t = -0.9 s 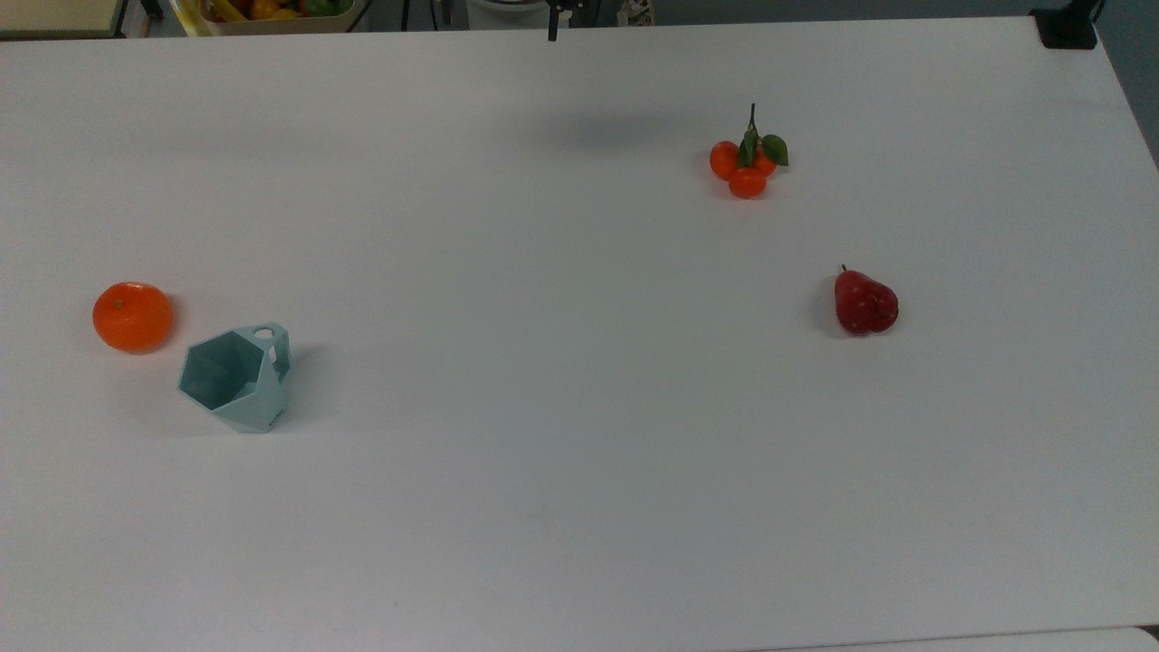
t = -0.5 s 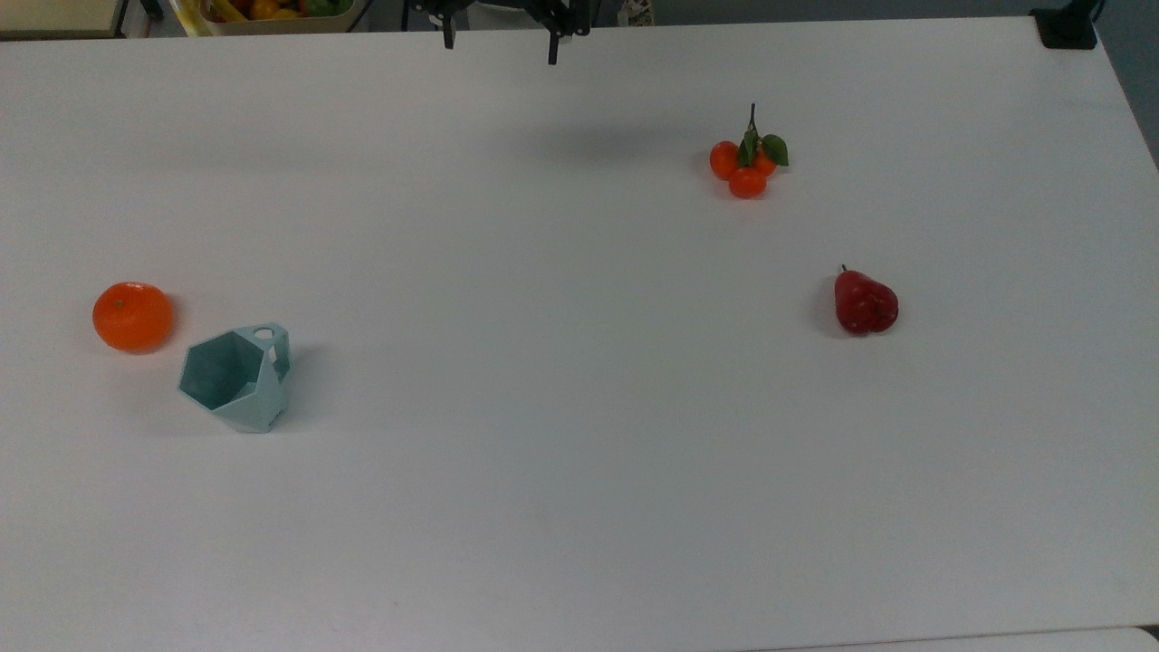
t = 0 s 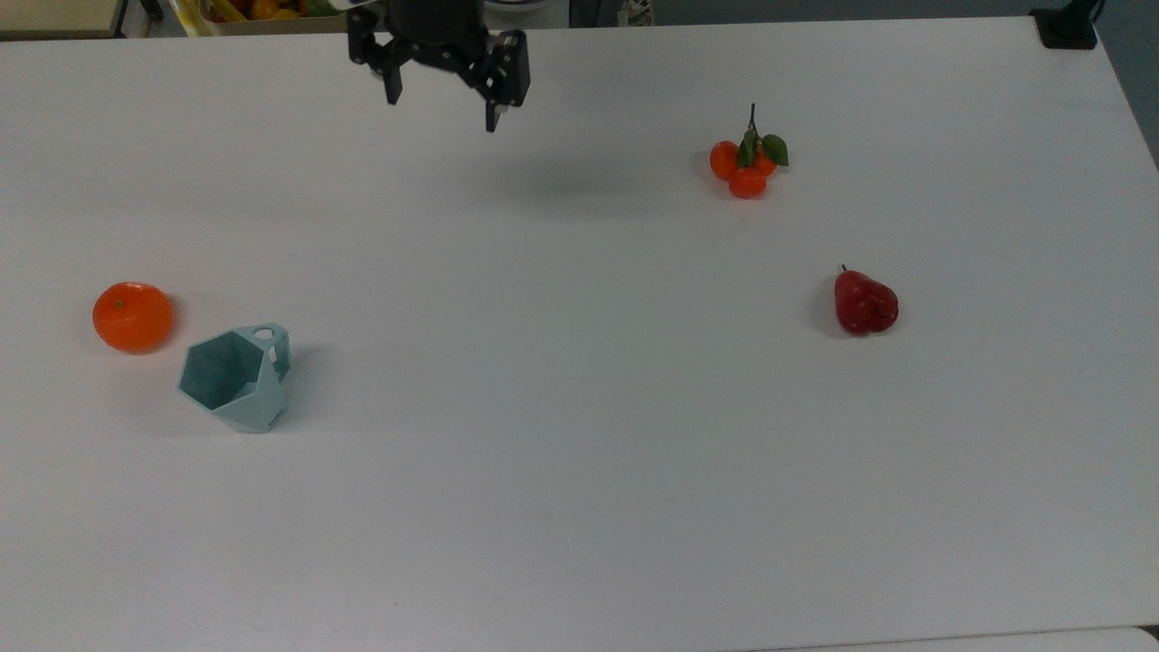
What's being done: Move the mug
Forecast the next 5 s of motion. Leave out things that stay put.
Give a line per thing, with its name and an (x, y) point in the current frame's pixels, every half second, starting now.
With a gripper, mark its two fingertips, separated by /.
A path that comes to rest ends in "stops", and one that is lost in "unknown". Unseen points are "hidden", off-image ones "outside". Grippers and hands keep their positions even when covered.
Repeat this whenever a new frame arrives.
light blue hexagonal mug: (237, 377) (237, 377) (237, 377) (237, 377) (235, 381) (248, 381) (356, 328) (480, 239) (498, 209) stops
gripper: (397, 103)/(485, 125) (289, 224)/(357, 265) (263, 293)/(323, 337) (269, 337)/(319, 373) (271, 357)/(293, 373) (273, 360)/(289, 371) (381, 302)/(401, 311) (490, 215)/(510, 221) (494, 177)/(530, 188) (456, 132)/(533, 154) (429, 67)/(521, 82)

